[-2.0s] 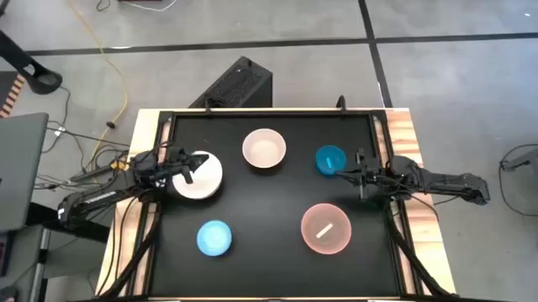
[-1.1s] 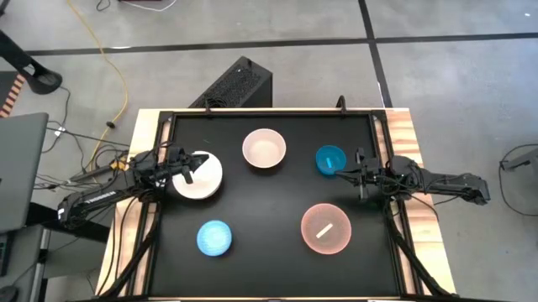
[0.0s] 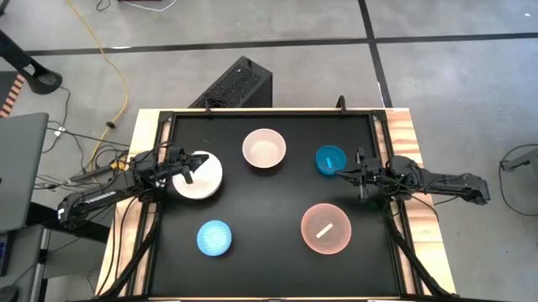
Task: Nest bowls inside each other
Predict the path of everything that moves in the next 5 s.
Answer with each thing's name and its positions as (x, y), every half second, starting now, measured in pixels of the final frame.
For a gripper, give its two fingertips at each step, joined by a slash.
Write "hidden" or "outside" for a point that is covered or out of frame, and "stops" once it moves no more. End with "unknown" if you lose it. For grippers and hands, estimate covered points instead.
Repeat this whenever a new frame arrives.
translucent pink bowl: (326, 228) (326, 228) (326, 228) (326, 228) (326, 228) (326, 228) (326, 228) (320, 224) (288, 201) (256, 178) (218, 165)
left gripper: (209, 157)/(208, 154) (208, 154)/(207, 151) (207, 150)/(206, 147) (205, 145)/(204, 143) (209, 140)/(207, 132) (210, 140)/(207, 130) (210, 142)/(206, 129) (208, 142)/(203, 128) (199, 141)/(193, 128) (189, 140)/(183, 127) (184, 120)/(175, 109)
right gripper: (334, 172)/(334, 174) (334, 170)/(334, 173) (340, 161)/(339, 164) (353, 142)/(351, 146) (357, 140)/(353, 147) (345, 163)/(340, 169) (331, 190)/(323, 194) (314, 207)/(305, 211) (292, 188)/(286, 190) (270, 168)/(267, 170) (236, 156)/(233, 158)

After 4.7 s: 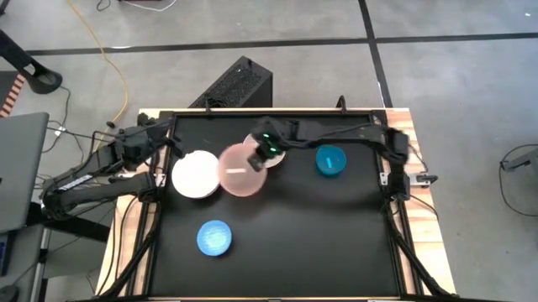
translucent pink bowl: (242, 169) (202, 162) (199, 169) (197, 172) stops
beige bowl: (264, 148) (264, 148) (264, 148) (264, 148) (264, 148) (264, 148) (264, 148) (254, 154) (238, 164) (221, 173) (210, 171)
left gripper: (187, 140)/(180, 126) (182, 107)/(172, 97) (182, 106)/(172, 98) (182, 106)/(173, 99) (183, 108)/(174, 100) (185, 112)/(176, 105) (188, 118)/(180, 110) (190, 122)/(182, 113) stops
right gripper: (257, 160)/(255, 162) (221, 154)/(219, 155) (219, 160)/(217, 161) (219, 161)/(214, 164) (217, 155)/(210, 159) (233, 145)/(226, 149) (262, 134)/(254, 138) (265, 136)/(258, 141) (249, 148)/(244, 152) (233, 160)/(230, 163) (225, 160)/(222, 163)

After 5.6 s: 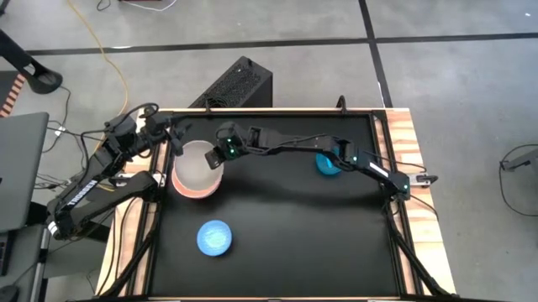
left gripper: (192, 123)/(184, 115) (191, 121)/(184, 114) (191, 121)/(184, 114) (192, 121)/(184, 114) (192, 122)/(185, 115) (192, 124)/(185, 116) (194, 140)/(189, 131) (199, 169)/(197, 161) (200, 187)/(200, 180) (208, 177)/(208, 169) (209, 201)/(214, 195)
right gripper: (216, 157)/(214, 159) (212, 154)/(210, 157) (208, 149)/(205, 152) (205, 146)/(202, 149) (206, 147)/(201, 151) (207, 148)/(200, 152) (234, 142)/(227, 147) (271, 136)/(264, 140) (286, 136)/(278, 140) (296, 143)/(288, 147) (314, 159)/(307, 163)

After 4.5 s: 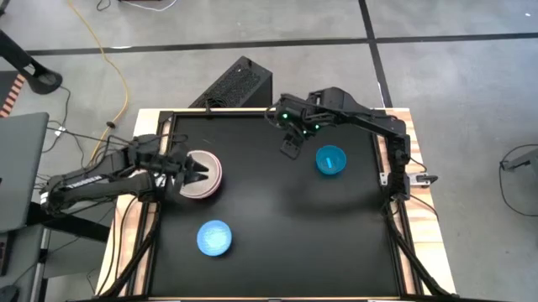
light blue bowl: (214, 238) (214, 238) (214, 238) (214, 238) (211, 233) (204, 196) (200, 173) stops
left gripper: (208, 177)/(208, 169) (209, 201)/(214, 195) (209, 221)/(216, 216) (208, 232)/(215, 229) (205, 228)/(208, 225) (194, 191)/(196, 190) (186, 168)/(189, 169) (185, 168)/(188, 169) (183, 167)/(186, 169) (184, 161)/(189, 161) (215, 161)/(217, 156)
right gripper: (296, 143)/(288, 147) (314, 159)/(307, 163) (318, 171)/(310, 174) (321, 178)/(312, 181) (320, 176)/(312, 178) (315, 169)/(307, 172) (312, 167)/(304, 170) (312, 170)/(303, 172) (311, 172)/(303, 174) (312, 169)/(303, 171) (322, 155)/(315, 159)

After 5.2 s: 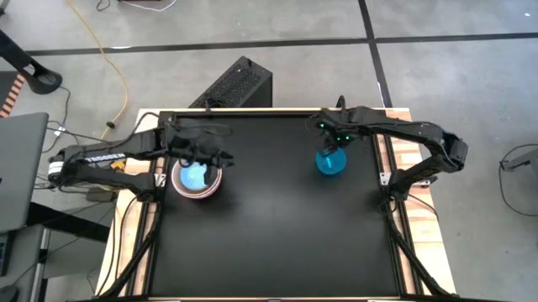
small teal bowl: (330, 160) (323, 159) (315, 158) (281, 152) (235, 161) (205, 166) (200, 169) stops
left gripper: (235, 164)/(234, 156) (230, 154)/(230, 147) (226, 144)/(226, 137) (215, 119)/(214, 115) (203, 109)/(200, 104) (193, 112)/(190, 107) (189, 118)/(187, 113) (188, 119)/(186, 114) (198, 130)/(196, 125) (210, 143)/(208, 139) (222, 156)/(221, 153)
right gripper: (330, 148)/(322, 152) (326, 149)/(321, 153) (323, 151)/(319, 153) (296, 148)/(293, 150) (252, 159)/(249, 160) (220, 162)/(218, 164) (215, 164)/(212, 166) (215, 164)/(208, 167) (236, 161)/(228, 164) (262, 157)/(255, 161) (287, 153)/(282, 158)

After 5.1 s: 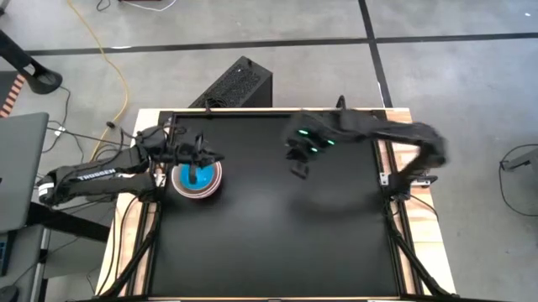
left gripper: (224, 159)/(224, 156) (209, 153)/(208, 150) (208, 154)/(207, 152) (207, 154)/(206, 152) (209, 158)/(208, 155) (211, 162)/(210, 159) stops
right gripper: (293, 153)/(288, 157) (295, 166)/(295, 169) (313, 176)/(313, 179) (323, 174)/(323, 176) stops

